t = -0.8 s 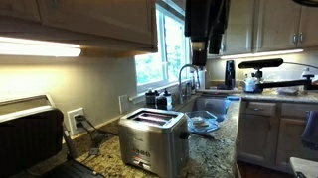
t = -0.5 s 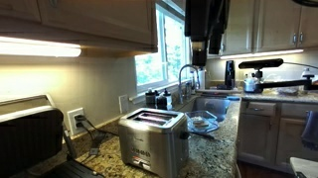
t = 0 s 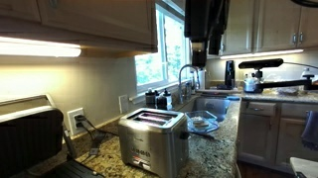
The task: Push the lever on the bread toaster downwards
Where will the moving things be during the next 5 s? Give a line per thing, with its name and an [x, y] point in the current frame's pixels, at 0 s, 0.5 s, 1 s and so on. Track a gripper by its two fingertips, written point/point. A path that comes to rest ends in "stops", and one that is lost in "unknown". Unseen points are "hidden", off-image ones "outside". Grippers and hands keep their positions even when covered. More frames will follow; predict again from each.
black toaster lever: [184, 135] [184, 135] [184, 135] [184, 135] [184, 135] [184, 135] [184, 135] [184, 135] [184, 137] [184, 143] [184, 150]
gripper: [213, 55]/[198, 66] [207, 65]/[192, 75] [205, 86]/[192, 96] [211, 102]/[202, 113] [209, 101]/[200, 113] [204, 116]/[194, 128] [202, 125]/[197, 132] [193, 132]/[192, 133] [186, 136]/[185, 136] [188, 144]/[188, 145] [188, 150]/[187, 150]

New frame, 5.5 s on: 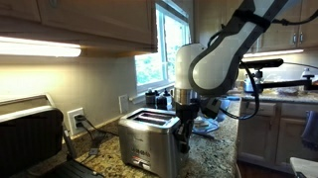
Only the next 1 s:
gripper: [186, 148]/[186, 148] [188, 127]/[187, 128] [199, 115]/[193, 121]

